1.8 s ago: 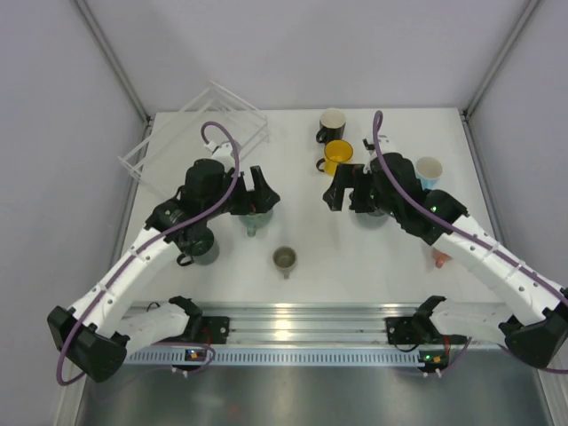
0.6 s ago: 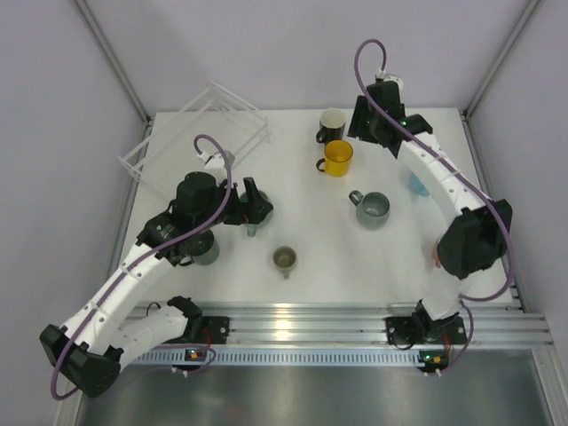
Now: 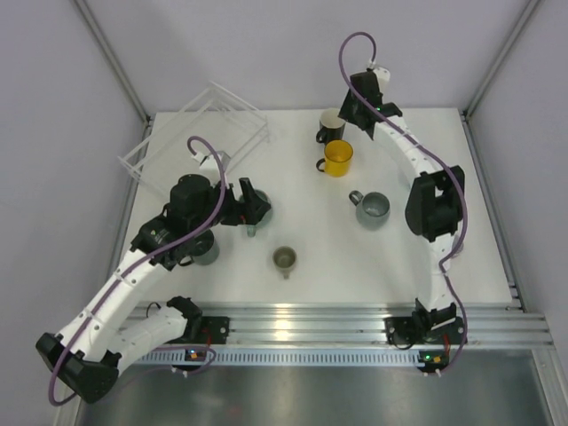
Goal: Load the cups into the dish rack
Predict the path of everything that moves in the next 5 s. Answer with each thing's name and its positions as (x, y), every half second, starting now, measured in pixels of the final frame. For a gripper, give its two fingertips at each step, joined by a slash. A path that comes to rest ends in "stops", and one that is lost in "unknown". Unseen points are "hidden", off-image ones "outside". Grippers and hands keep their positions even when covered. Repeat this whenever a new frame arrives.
black mug with cream interior: (331, 127) (331, 127) (330, 128) (331, 128) (335, 126) (344, 115) (344, 103) (329, 135) (309, 147) (304, 148) (308, 152)
robot's left gripper: (242, 204)/(269, 205) (244, 206)/(270, 207) (245, 207)/(271, 208) (248, 207)/(273, 208) (249, 208)/(274, 209) (260, 201)/(281, 202) (275, 186)/(293, 187) (296, 185)/(304, 184) (309, 180)/(311, 183) (319, 174)/(322, 174) (324, 174)/(326, 172)
robot's right gripper: (345, 114)/(356, 118) (340, 122)/(351, 126) (339, 124)/(346, 127) (341, 124)/(346, 126) (343, 125)/(346, 127) (355, 116)/(358, 118) (356, 94)/(358, 96) (342, 123)/(343, 124) (320, 134)/(320, 135) (314, 138)/(314, 139) (312, 146)/(312, 146)

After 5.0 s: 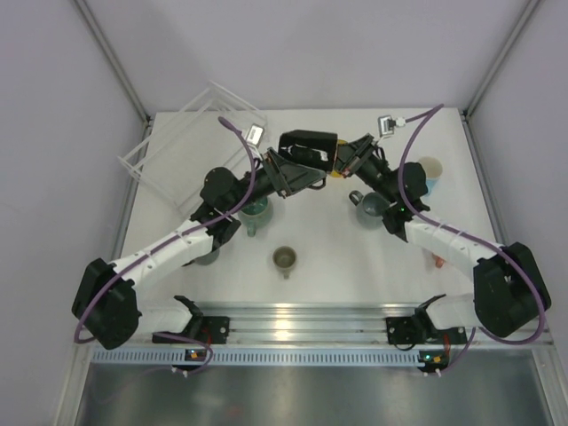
black mug with cream interior: (308, 153) (307, 160) (294, 158) (263, 137) (226, 118) (210, 114) (211, 117) (209, 115) stops
robot's left gripper: (324, 174)/(325, 172) (322, 182)/(322, 181) (308, 190)/(309, 189) (263, 148)/(267, 148) (222, 139)/(226, 138) (211, 131)/(215, 130) (213, 134)/(216, 134) (210, 133)/(213, 132) (209, 127)/(216, 126) (206, 122)/(214, 120) (219, 122)/(228, 118)
robot's right gripper: (312, 146)/(312, 147) (314, 152)/(314, 152) (336, 160)/(344, 161) (347, 165)/(365, 163) (350, 171)/(371, 167) (352, 175)/(375, 170) (353, 176)/(378, 170) (350, 176)/(376, 170) (350, 175)/(376, 170) (352, 172)/(380, 173) (366, 164)/(396, 175)

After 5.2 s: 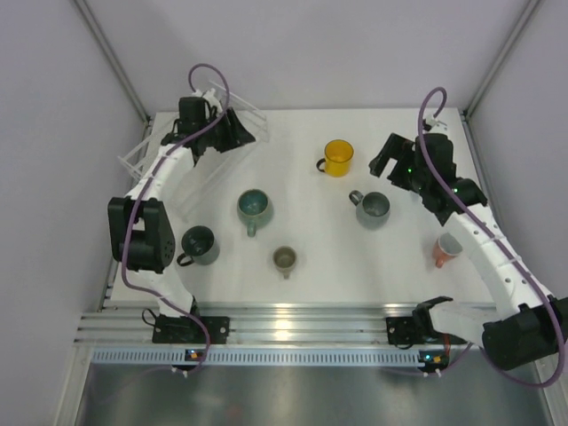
light blue mug: hidden (426, 176) (426, 176) (426, 176) (426, 176) (425, 177) (414, 166) (369, 153) (340, 135) (324, 138) (310, 145)
robot's left gripper: (245, 143)/(255, 139) (284, 173)/(295, 174) (277, 186)/(289, 188) (275, 187)/(287, 189) (275, 187)/(287, 189) (275, 186)/(286, 189) (278, 186)/(289, 187) (289, 177)/(297, 177) (301, 172)/(305, 169) (312, 169)/(315, 168) (319, 167)/(321, 165)
robot's right gripper: (372, 163)/(402, 175) (390, 163)/(420, 176) (416, 157)/(440, 161) (408, 167)/(423, 166) (407, 177)/(418, 177) (410, 177)/(412, 177) (409, 155)/(411, 155) (378, 139)/(379, 139) (338, 131)/(339, 131) (319, 134)/(320, 134) (310, 143)/(310, 143)

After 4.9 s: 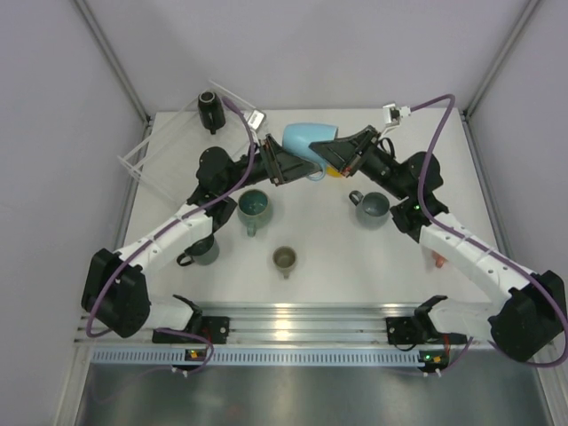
light blue mug: (310, 146) (309, 142) (311, 150) (286, 146) (224, 126) (192, 122) hidden hidden hidden (190, 123) (190, 123)
robot's left gripper: (318, 167)/(320, 165) (320, 165)/(320, 164) (320, 173)/(321, 172) (301, 167)/(303, 167) (230, 145)/(233, 145) (193, 141)/(197, 140) (195, 142)/(198, 141) (190, 146)/(193, 144) (193, 142)/(199, 140) (190, 143)/(199, 140) (185, 140)/(197, 134)
robot's right gripper: (310, 143)/(311, 143) (309, 143)/(309, 142) (315, 158)/(325, 151) (333, 162)/(352, 151) (346, 162)/(369, 150) (352, 164)/(379, 152) (353, 164)/(382, 153) (353, 163)/(382, 152) (351, 164)/(381, 152) (351, 164)/(381, 156) (352, 166)/(382, 174)

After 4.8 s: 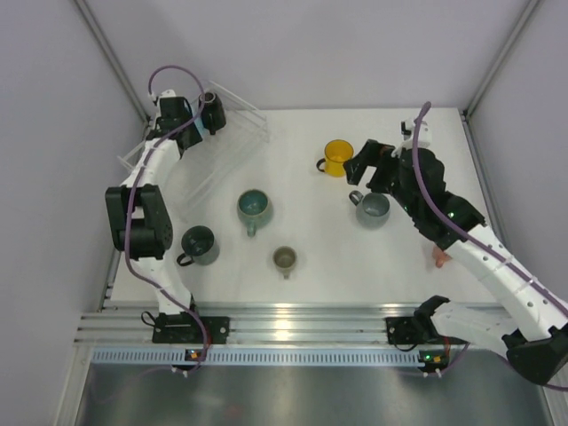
round grey mug: (372, 209) (372, 209) (372, 209) (372, 209) (372, 209) (366, 195) (358, 187) (351, 181) (345, 177) (344, 178) (338, 176)
robot's left gripper: (183, 143)/(194, 138) (213, 146)/(224, 142) (248, 174)/(259, 172) (246, 175)/(257, 173) (248, 176)/(258, 173) (254, 177)/(264, 175) (288, 183)/(295, 179) (312, 193)/(317, 187) (330, 206)/(335, 198) (343, 204)/(344, 202) (340, 202)/(341, 200)
robot's right gripper: (346, 162)/(378, 167) (373, 175)/(394, 191) (380, 195)/(395, 211) (380, 212)/(392, 224) (386, 219)/(388, 221) (389, 203)/(391, 204) (365, 176)/(367, 176) (362, 167)/(364, 166) (357, 158)/(359, 157) (353, 164)/(355, 162) (351, 176)/(374, 162)

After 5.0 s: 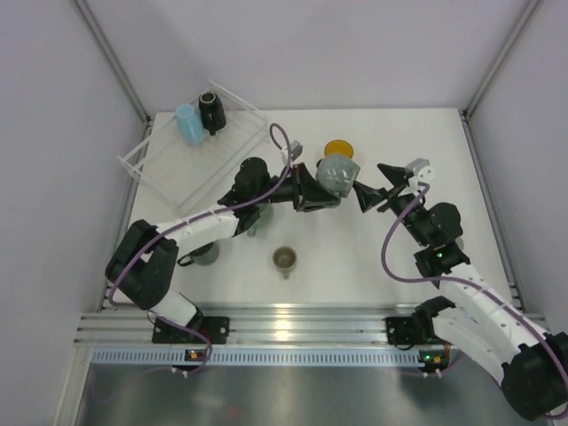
round grey mug: (337, 176) (274, 156) (236, 144) hidden hidden hidden (169, 139) stops
robot's left gripper: (339, 201)/(340, 199) (294, 185)/(299, 184) (213, 159)/(218, 157) (189, 166)/(194, 165) (178, 168)/(182, 166) (179, 162)/(183, 160) (173, 157)/(182, 154) (170, 151)/(181, 146) (188, 145)/(200, 140) (250, 171)/(261, 169) (257, 184)/(267, 184)
robot's right gripper: (352, 179)/(377, 164) (356, 164)/(384, 152) (355, 165)/(383, 157) (358, 165)/(387, 159) (359, 166)/(389, 160) (360, 166)/(390, 160) (360, 166)/(390, 159) (365, 158)/(395, 161) (367, 167)/(395, 183) (352, 156)/(377, 171) (343, 156)/(361, 167)

